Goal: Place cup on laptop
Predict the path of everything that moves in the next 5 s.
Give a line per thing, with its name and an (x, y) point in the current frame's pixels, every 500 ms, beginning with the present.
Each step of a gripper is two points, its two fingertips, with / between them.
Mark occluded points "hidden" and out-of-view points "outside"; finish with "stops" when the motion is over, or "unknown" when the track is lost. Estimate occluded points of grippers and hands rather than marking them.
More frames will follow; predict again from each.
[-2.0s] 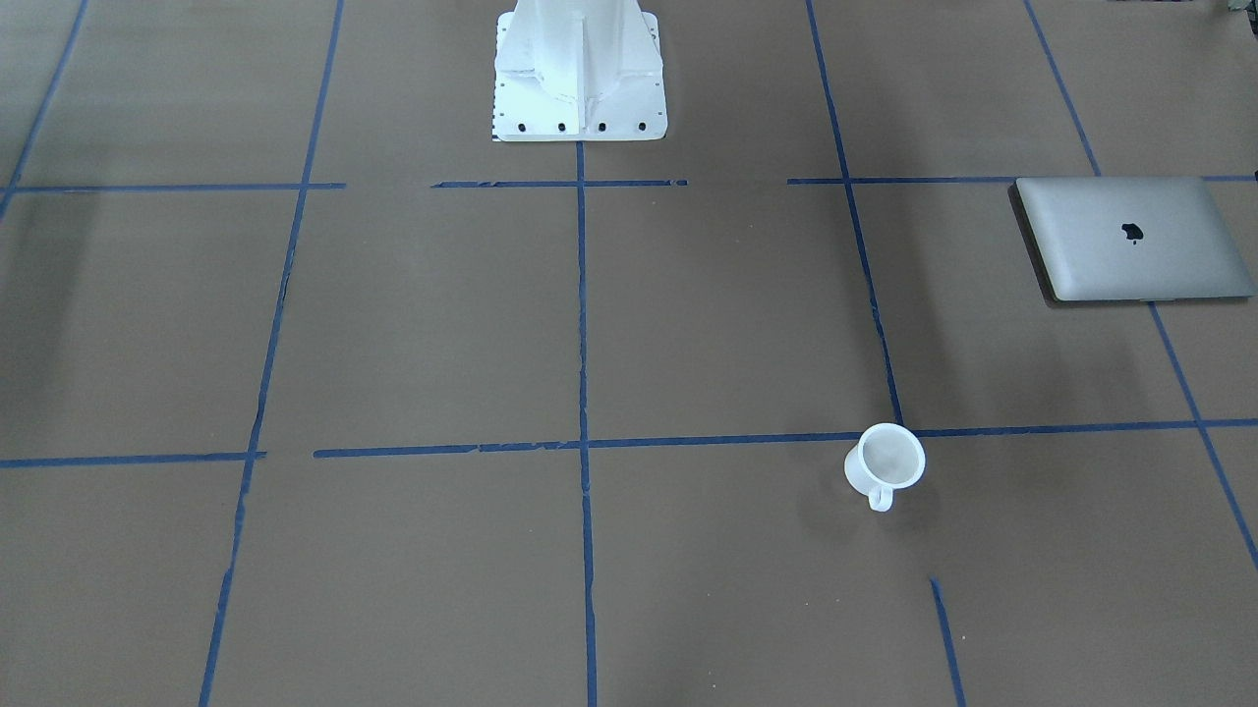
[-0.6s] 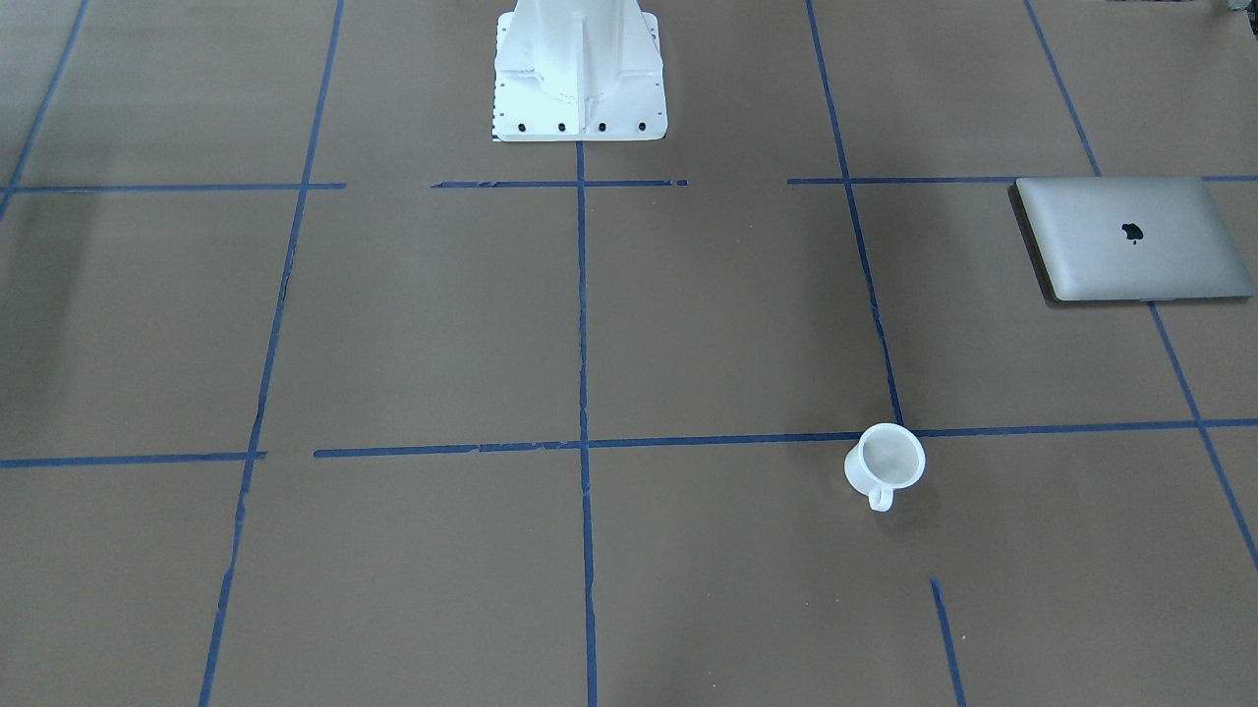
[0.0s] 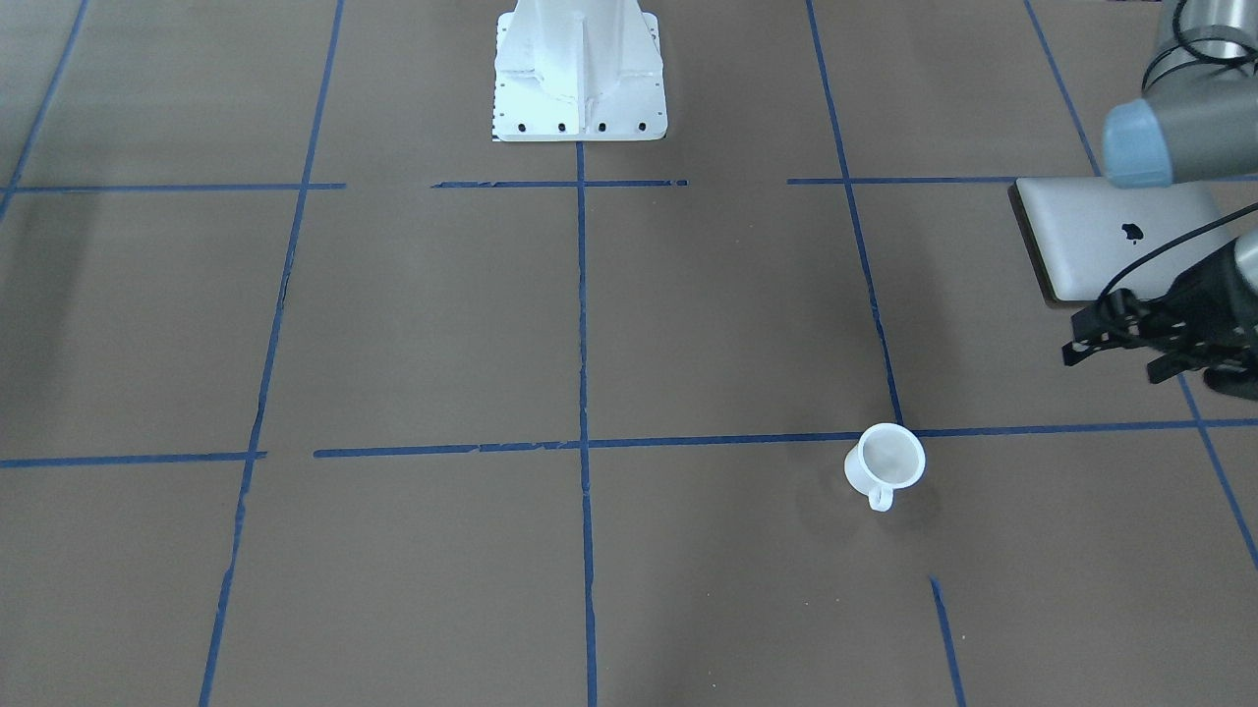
white cup: (884, 464) (884, 464) (884, 464) (884, 464) (889, 454) (961, 451) (1045, 421) (1160, 320) (1237, 243) (1220, 228) (1194, 222)
robot's left gripper: (1147, 378)/(1068, 360) (1014, 482)/(935, 472) (943, 530)/(868, 522) (919, 518)/(858, 512) (885, 500)/(866, 499) (910, 502)/(898, 502) (1062, 486)/(1048, 486) (1222, 375)/(1208, 373) (1243, 281)/(1231, 280) (1233, 269)/(1222, 269) (1189, 267)/(1178, 266)

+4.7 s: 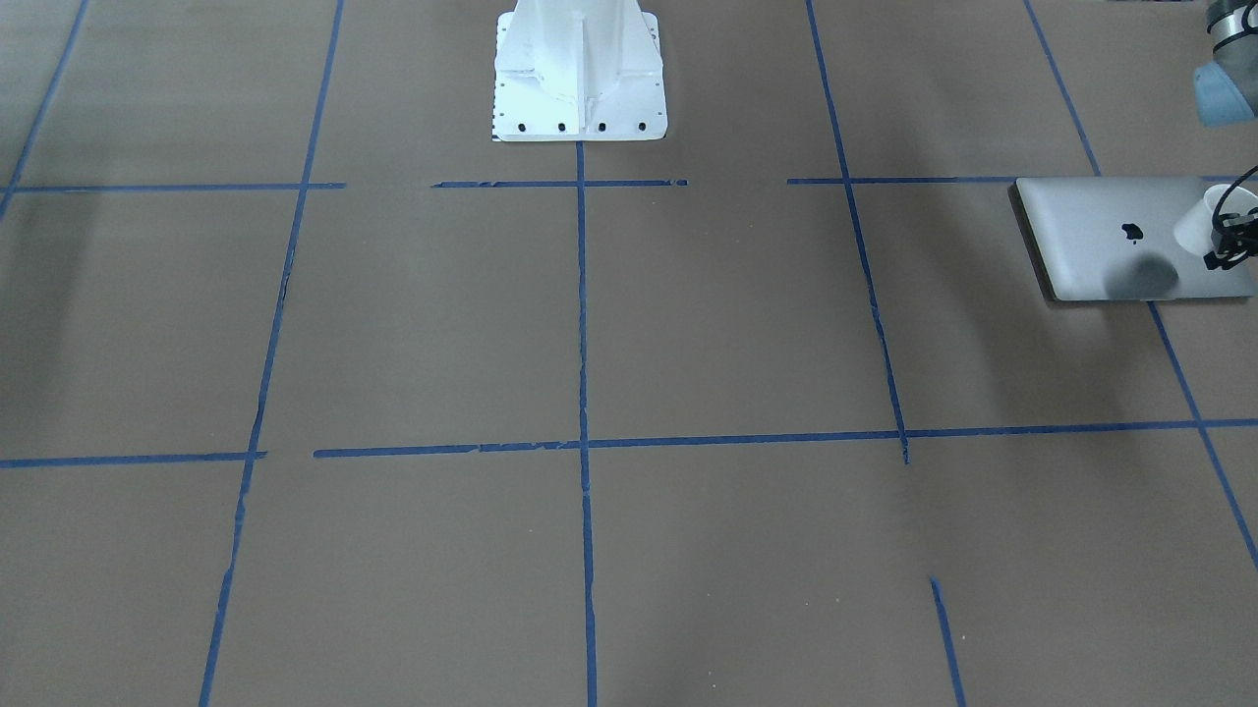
white cup: (1213, 222) (1180, 222) (1163, 223) stops
robot's left gripper: (1217, 267)/(1206, 267) (1175, 265)/(1164, 265) (1164, 264)/(1151, 263) (1185, 262)/(1134, 259) (1233, 246)/(1171, 239) outside stops

